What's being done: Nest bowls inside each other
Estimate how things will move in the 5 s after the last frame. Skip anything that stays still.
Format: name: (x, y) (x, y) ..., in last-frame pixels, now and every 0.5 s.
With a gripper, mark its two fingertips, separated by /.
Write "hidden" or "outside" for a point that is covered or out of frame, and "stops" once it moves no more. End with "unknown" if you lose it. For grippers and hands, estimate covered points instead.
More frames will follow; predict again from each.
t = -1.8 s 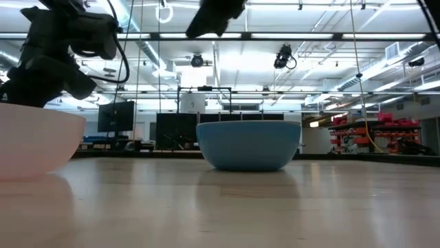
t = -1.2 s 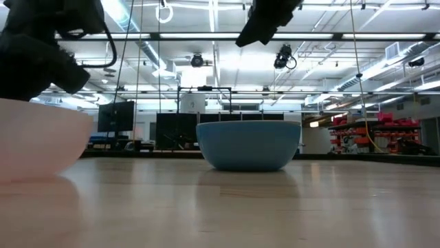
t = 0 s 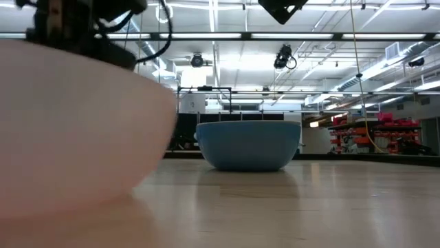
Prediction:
pink bowl: (38, 128) (45, 121) (45, 121) (45, 121) (45, 121) (45, 121) (45, 121) (45, 121) (42, 114) (36, 91) (65, 107)
robot's left gripper: (34, 122)/(34, 122) (105, 114)/(105, 114) (117, 128)/(117, 128) (123, 130)/(123, 130) stops
robot's right gripper: (267, 10)/(267, 10) (271, 28)/(270, 29) (217, 48)/(211, 56) (177, 50)/(174, 68) (161, 71)/(165, 88) (173, 85)/(178, 101) (182, 88)/(187, 106) (176, 87)/(182, 105) (162, 87)/(169, 103) (165, 145)/(172, 158) (165, 120)/(172, 135)

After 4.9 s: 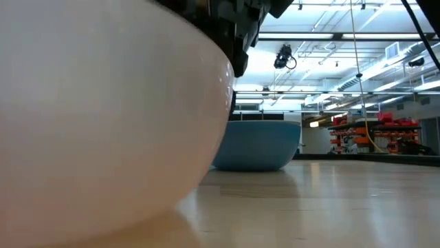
pink bowl: (55, 110) (103, 93) (141, 81) (175, 69) (202, 56) (225, 45) (235, 49) (255, 66) (253, 85) (247, 110) (247, 123)
robot's left gripper: (123, 133)/(123, 133) (123, 133)/(123, 133) (124, 133)/(124, 133) (125, 133)/(126, 133) (126, 133)/(126, 133) (127, 133)/(127, 133) (127, 133)/(128, 133) (130, 133)/(130, 133) stops
robot's right gripper: (166, 121)/(172, 136) (175, 131)/(179, 138) (177, 138)/(178, 138) (190, 108)/(190, 108) (211, 48)/(211, 48) (236, 52)/(236, 52) (244, 63)/(244, 63) (260, 77)/(260, 77) (259, 100)/(259, 100) (253, 114)/(253, 114) (252, 127)/(252, 127)

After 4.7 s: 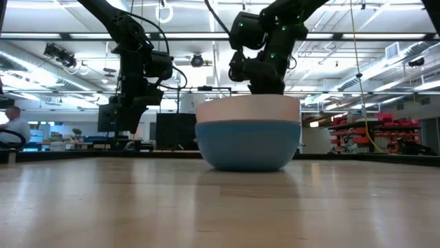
robot's left gripper: (133, 133)/(133, 133) (133, 133)/(133, 133) (133, 132)/(133, 133) (133, 132)/(133, 133) (133, 133)/(133, 133) (133, 133)/(133, 133) (137, 132)/(138, 132) (150, 113)/(150, 113) (152, 63)/(153, 63) (145, 33)/(144, 32) (145, 36)/(145, 35)
robot's right gripper: (254, 125)/(254, 125) (250, 126)/(250, 127) (250, 124)/(253, 126) (252, 108)/(255, 110) (271, 108)/(272, 108) (272, 115)/(272, 116) (255, 84)/(255, 85) (269, 8)/(269, 9) outside outside outside

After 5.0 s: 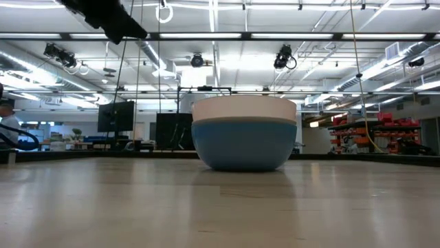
robot's left gripper: (145, 36)/(145, 35) (124, 11)/(124, 10) (124, 25)/(123, 23) (128, 40)/(128, 39) (130, 41)/(130, 40) (129, 31)/(128, 30) (117, 25)/(117, 24) (112, 21)/(112, 20) (111, 17)/(111, 16) (109, 6)/(108, 5) (110, 11)/(109, 10)

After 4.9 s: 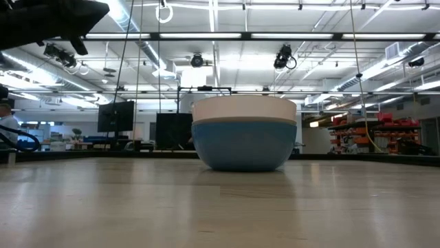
robot's left gripper: (110, 9)/(109, 8) (113, 21)/(113, 19) (120, 45)/(119, 44) (121, 70)/(121, 70) (121, 72)/(121, 71) (121, 70)/(121, 70) stops

